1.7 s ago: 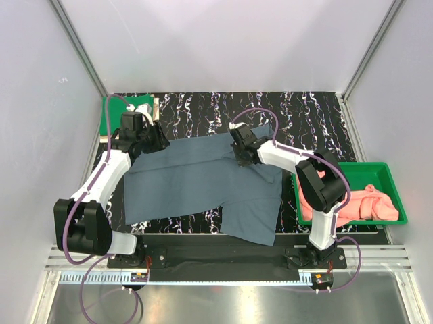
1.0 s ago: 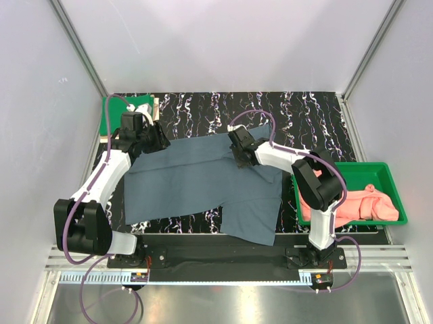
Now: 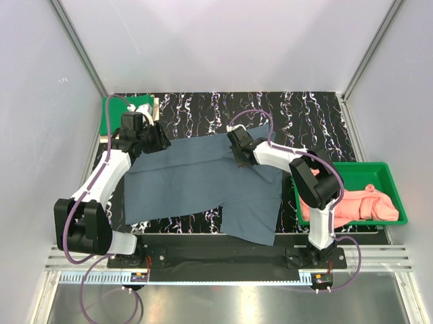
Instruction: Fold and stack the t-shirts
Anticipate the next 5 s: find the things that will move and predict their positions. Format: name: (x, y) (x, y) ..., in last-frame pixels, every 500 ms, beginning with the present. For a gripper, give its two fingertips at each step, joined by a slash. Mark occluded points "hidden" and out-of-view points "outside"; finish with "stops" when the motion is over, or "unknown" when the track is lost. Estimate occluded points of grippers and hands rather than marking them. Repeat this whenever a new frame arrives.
robot's left gripper: (161, 145)/(170, 143) (161, 145)/(170, 143) (162, 146)/(170, 144) (167, 149)/(175, 147) (199, 164)/(207, 163) (216, 173)/(222, 171) (222, 177)/(228, 176) (225, 177)/(230, 176) (230, 176)/(230, 176) stops
robot's right gripper: (244, 164)/(245, 163) (241, 166)/(241, 166) (235, 171)/(235, 171) (228, 174)/(228, 174) (248, 160)/(253, 161) (272, 170)/(277, 172) (273, 174)/(278, 177) (273, 177)/(276, 178) (274, 173)/(274, 173) (272, 174)/(276, 176) (273, 177)/(273, 177)

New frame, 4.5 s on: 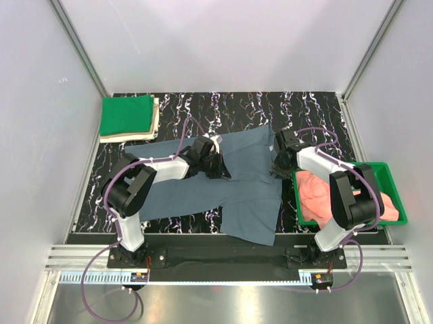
robot's left gripper: (230, 177)/(230, 177) (230, 178)/(230, 178) (228, 178)/(228, 178) (229, 179)/(229, 179) (229, 179)/(229, 179) (229, 176)/(229, 176) (226, 180)/(230, 179) (190, 154)/(194, 152) (181, 160)/(187, 158) (173, 152)/(178, 150) (155, 158)/(160, 154)
robot's right gripper: (272, 174)/(276, 176) (273, 177)/(273, 177) (273, 176)/(273, 176) (272, 177)/(272, 177) (272, 174)/(272, 174) (275, 175)/(275, 175) (276, 177)/(278, 179) (265, 139)/(266, 140) (275, 138)/(277, 139) (279, 135)/(280, 136) (268, 126)/(269, 127)

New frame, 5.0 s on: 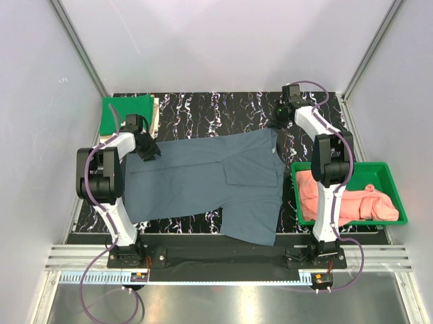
blue-gray t-shirt: (210, 183) (210, 183) (210, 180) (211, 174) stops
robot's left gripper: (154, 158)/(159, 155) (149, 158)/(154, 154) (148, 157)/(152, 153) (145, 155)/(150, 151) (130, 161)/(137, 156) (129, 171)/(136, 166) (133, 166)/(133, 166) (128, 168)/(132, 166) (124, 170)/(130, 167) (125, 166)/(128, 165) (127, 167)/(127, 167)
robot's right gripper: (266, 126)/(268, 127) (264, 134)/(265, 135) (267, 131)/(268, 132) (264, 124)/(265, 125) (262, 126)/(265, 129) (274, 135)/(275, 136) (276, 145)/(276, 145) (279, 144)/(279, 144) stops

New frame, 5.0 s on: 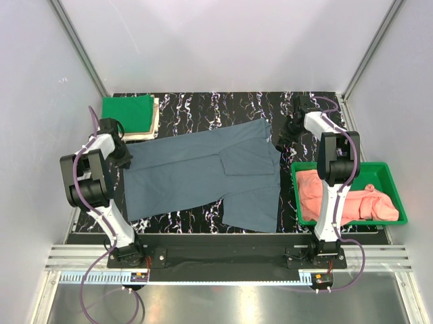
robot's left gripper: (127, 167)/(127, 167) (126, 166)/(126, 166) (126, 166)/(126, 166) (127, 166)/(127, 166) (127, 166)/(127, 166) (125, 166)/(125, 166) (123, 166)/(127, 164) (116, 157)/(123, 152) (124, 179)/(129, 171) (128, 185)/(132, 177) (128, 188)/(132, 180)
robot's right gripper: (279, 143)/(279, 143) (280, 144)/(280, 144) (281, 143)/(281, 143) (278, 148)/(278, 148) (275, 160)/(275, 160) (279, 160)/(279, 160) (278, 160)/(278, 160) (278, 144)/(285, 146) (273, 198)/(283, 203) (275, 221)/(282, 226) (272, 226)/(276, 229)

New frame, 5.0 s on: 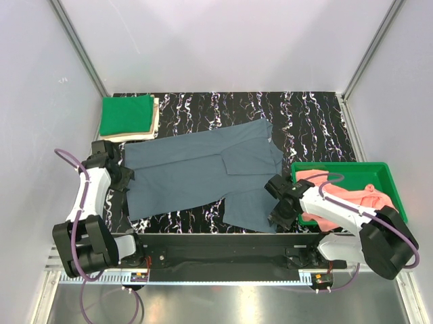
blue-gray t-shirt: (210, 174) (210, 174) (208, 172) (207, 171) (207, 170) (207, 168) (207, 165) (207, 159) (206, 157) stops
robot's left gripper: (128, 188)/(132, 180) (124, 197)/(127, 188) (128, 210)/(130, 200) (136, 226)/(137, 214) (134, 226)/(134, 215) (133, 215)/(133, 215) (130, 195)/(130, 195) (128, 182)/(128, 182) (126, 177)/(126, 177) (125, 173)/(126, 172) (124, 174)/(126, 169)
robot's right gripper: (272, 226)/(276, 229) (272, 228)/(272, 228) (257, 199)/(257, 199) (252, 194)/(252, 194) (253, 192)/(253, 192) (255, 188)/(255, 188) (259, 171)/(259, 171) (263, 147)/(263, 147) (267, 133)/(267, 133) (267, 135)/(267, 135) (267, 137)/(267, 137)

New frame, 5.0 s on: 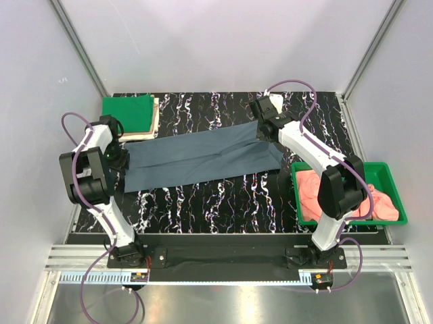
robot's left gripper: (124, 174)/(126, 169) (119, 171)/(123, 166) (132, 164)/(139, 158) (129, 167)/(136, 163) (130, 169)/(130, 169) (125, 169)/(125, 169) (125, 169)/(125, 169) (124, 170)/(125, 169) (121, 171)/(126, 168) (119, 172)/(125, 168) (116, 167)/(123, 163)
robot's right gripper: (267, 137)/(267, 137) (264, 136)/(264, 136) (262, 137)/(262, 137) (261, 137)/(261, 137) (262, 137)/(262, 137) (267, 135)/(267, 135) (266, 132)/(266, 132) (265, 131)/(265, 131) (260, 130)/(260, 130) stops

